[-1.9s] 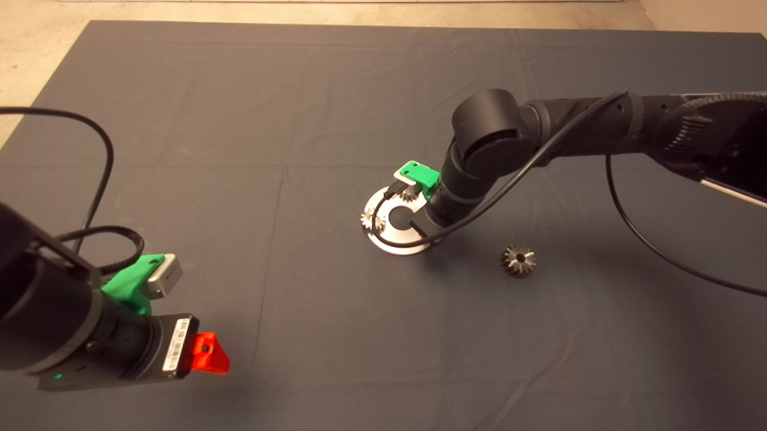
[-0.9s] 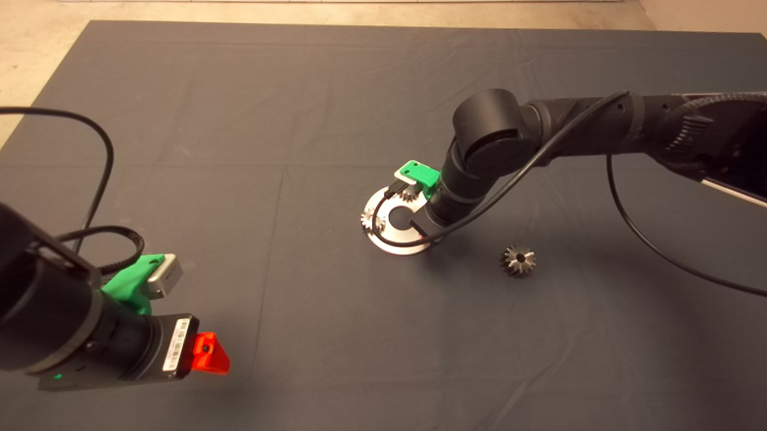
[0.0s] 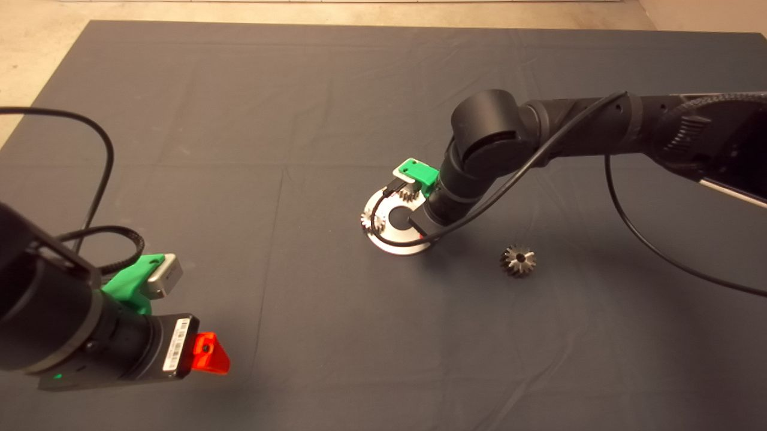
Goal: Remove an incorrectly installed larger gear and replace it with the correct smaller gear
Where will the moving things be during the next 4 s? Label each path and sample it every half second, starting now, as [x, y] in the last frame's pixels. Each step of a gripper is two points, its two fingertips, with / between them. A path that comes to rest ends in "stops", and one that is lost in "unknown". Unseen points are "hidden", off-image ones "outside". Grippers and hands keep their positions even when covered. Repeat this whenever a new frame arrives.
robot's right gripper: [425, 237]/[438, 224] [424, 235]/[438, 222] [424, 235]/[438, 222] [424, 235]/[438, 222] [423, 240]/[436, 228] [423, 240]/[436, 228] [423, 240]/[437, 227] [421, 242]/[438, 226] [428, 230]/[449, 210]

